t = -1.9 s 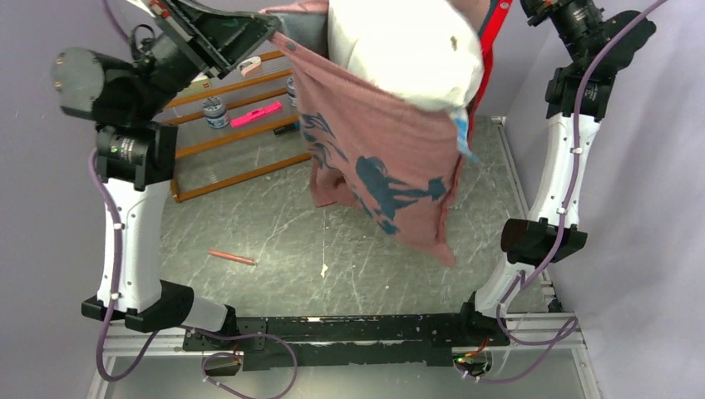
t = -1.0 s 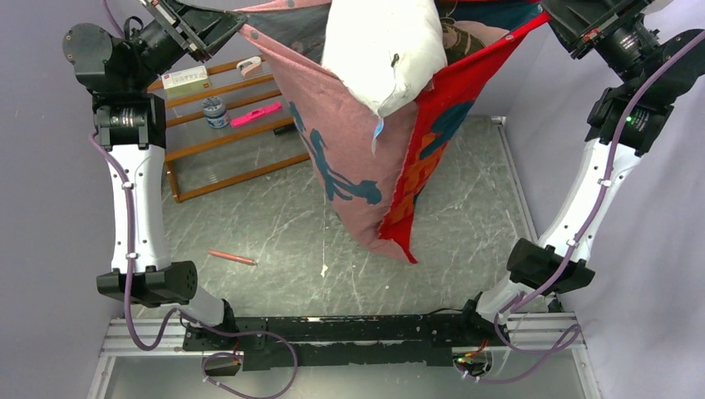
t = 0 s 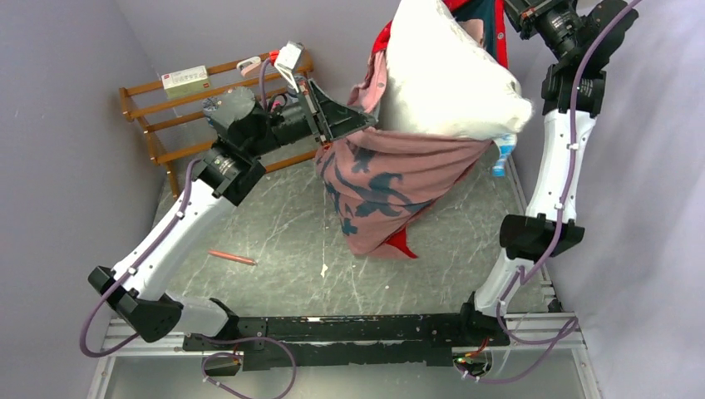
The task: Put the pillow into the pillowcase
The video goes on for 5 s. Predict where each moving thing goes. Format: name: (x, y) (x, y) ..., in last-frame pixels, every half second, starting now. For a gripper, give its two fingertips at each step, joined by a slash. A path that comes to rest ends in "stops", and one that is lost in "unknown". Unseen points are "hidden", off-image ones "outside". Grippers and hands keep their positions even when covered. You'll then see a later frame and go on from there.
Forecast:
white pillow: (424, 116) (435, 101) (443, 94) (386, 109) (383, 125) (322, 122) (344, 137) (378, 154) (410, 171) (412, 174) (414, 176)
pink and red patterned pillowcase: (405, 143) (423, 121) (446, 120) (389, 141) (387, 143) (325, 138) (339, 153) (363, 169) (386, 185) stops
robot's left gripper: (372, 115)/(372, 115) outside outside (309, 9)/(309, 9) outside outside outside (274, 32)/(274, 32) (387, 77)/(389, 78) (345, 124)/(371, 132) (290, 211)/(319, 214)
robot's right gripper: outside outside outside outside outside outside (440, 73)/(440, 73) (450, 104)/(450, 104) (481, 99)/(481, 99) (480, 120)/(480, 120) (480, 120)/(480, 120)

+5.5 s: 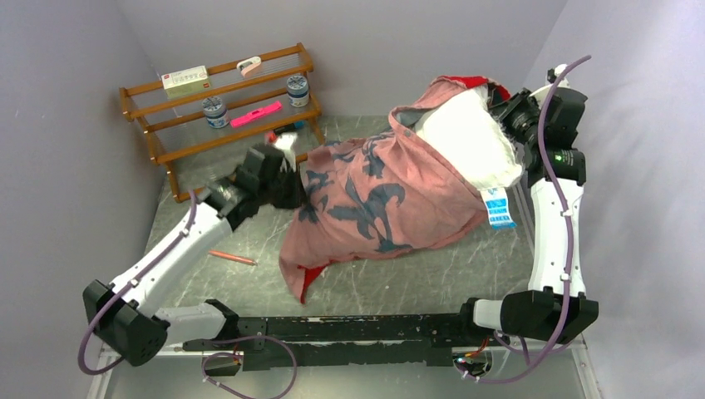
white pillow: (416, 179) (379, 181) (373, 201) (377, 212) (376, 211) (363, 206) (352, 203) stops
pink and red patterned pillowcase: (388, 193) (351, 188) (350, 205) (363, 213) (361, 210) (348, 204) (338, 201) (342, 205) stops
robot's left gripper: (307, 197)/(307, 197) (286, 181)/(308, 184) (331, 142)/(354, 145) (286, 183)/(315, 185) (287, 215)/(309, 217) (256, 162)/(257, 162) (242, 179)/(263, 177) (307, 178)/(328, 185) (399, 228)/(416, 247) (433, 212)/(455, 229) (444, 215)/(444, 215)
robot's right gripper: (480, 113)/(480, 113) (456, 128)/(456, 128) (465, 119)/(483, 132) (467, 160)/(491, 174) (467, 207)/(485, 221) (438, 188)/(438, 188) (482, 189)/(482, 189) (462, 174)/(462, 174) (448, 179)/(448, 179) (446, 179)/(446, 179) (452, 171)/(468, 188)

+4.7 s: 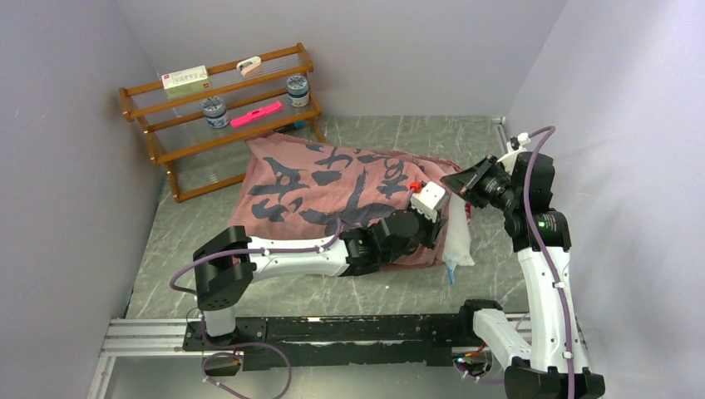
robot's left gripper: (446, 217)/(447, 218) (441, 210)/(441, 210) (442, 211)/(442, 211) (465, 242)/(465, 242) (460, 228)/(465, 231) (412, 191)/(435, 206) (332, 175)/(358, 180) (321, 171)/(344, 173) (324, 152)/(347, 153) (304, 152)/(329, 155) (289, 176)/(314, 179)
robot's right gripper: (445, 180)/(445, 180) (474, 174)/(494, 197) (464, 218)/(474, 235) (422, 203)/(425, 209) (423, 199)/(427, 208) (466, 187)/(479, 208) (476, 181)/(487, 194) (463, 175)/(468, 180) (466, 156)/(468, 159) (461, 158)/(473, 170) (452, 162)/(465, 174)

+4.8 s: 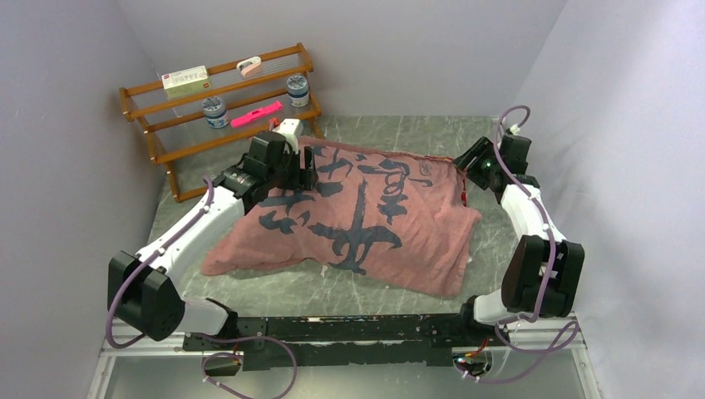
white pillow: (355, 217) (354, 216) (353, 214) (352, 208) (358, 196) (361, 196) (364, 202) stops
pink and red patterned pillowcase: (351, 217) (351, 216) (351, 213) (352, 206) (358, 194) (359, 195) (359, 203) stops
robot's left gripper: (292, 174)/(317, 177) (284, 177)/(309, 180) (279, 176)/(305, 178) (264, 180)/(292, 181) (250, 186)/(280, 185) (269, 190)/(294, 192) (295, 170)/(295, 170) (289, 179)/(311, 182) (270, 174)/(302, 177) (266, 183)/(296, 184) (288, 192)/(289, 192)
robot's right gripper: (454, 163)/(467, 174) (459, 161)/(459, 161) (456, 136)/(456, 136) (466, 113)/(466, 113) (482, 77)/(482, 77) (489, 76)/(492, 78) (459, 121)/(479, 131) (456, 193)/(469, 202) (484, 201)/(484, 201) (504, 195)/(504, 195) (488, 195)/(494, 201)

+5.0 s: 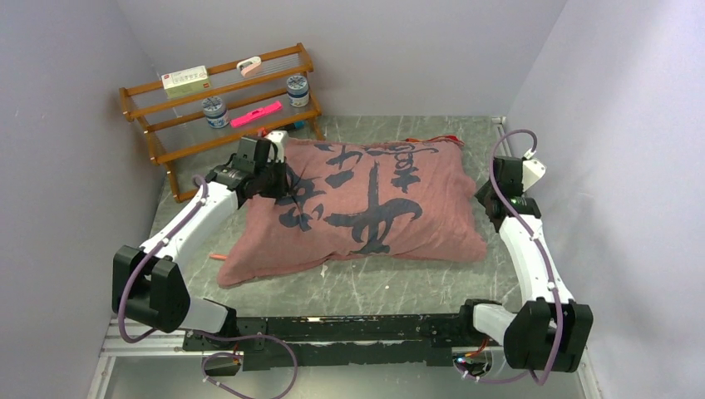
white pillow: (361, 204) (355, 203) (343, 201) (335, 206) (333, 205) (333, 214) stops
pink and red patterned pillowcase: (358, 205) (351, 204) (338, 202) (331, 208) (326, 207) (321, 215) stops
robot's left gripper: (288, 191)/(288, 191) (261, 186)/(261, 186) (239, 164)/(239, 164) (237, 178)/(259, 180) (292, 165)/(313, 170) (343, 136)/(364, 140) (347, 164)/(368, 170) (345, 184)/(366, 193) (373, 185)/(394, 197) (405, 174)/(426, 189) (422, 183)/(422, 183)
robot's right gripper: (487, 194)/(494, 201) (469, 182)/(495, 203) (457, 188)/(480, 206) (448, 206)/(463, 219) (412, 191)/(415, 193) (338, 211)/(340, 209) (392, 200)/(392, 200) (446, 224)/(448, 226) (448, 178)/(462, 188) (464, 202)/(473, 216) (449, 197)/(457, 205)

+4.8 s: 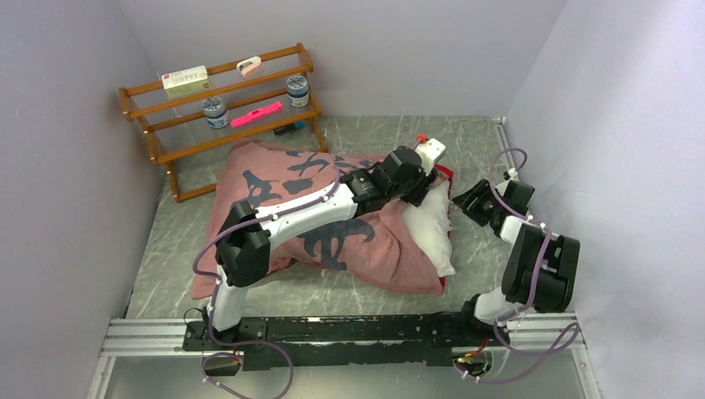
white pillow: (336, 217) (336, 217) (336, 216) (339, 197) (376, 168) (434, 126) (407, 135) (339, 172) (343, 154) (357, 129) (405, 116)
pink and red patterned pillowcase: (324, 217) (324, 217) (324, 216) (325, 198) (356, 173) (420, 135) (402, 140) (344, 167) (348, 148) (362, 121) (403, 120)
robot's left gripper: (415, 181)/(427, 191) (426, 178)/(426, 178) (427, 161)/(427, 161) (380, 95)/(380, 95) (363, 36)/(363, 36) (380, 8)/(380, 8) (339, 85)/(339, 85) (252, 120)/(252, 120) (258, 147)/(258, 147) (297, 47)/(297, 47) (389, 17)/(389, 17)
robot's right gripper: (453, 200)/(463, 209) (444, 188)/(451, 194) (440, 197)/(440, 197) (439, 140)/(439, 140) (471, 36)/(471, 36) outside (374, 19)/(374, 19) (261, 120)/(270, 115) (346, 123)/(358, 125) (399, 2)/(399, 2) outside

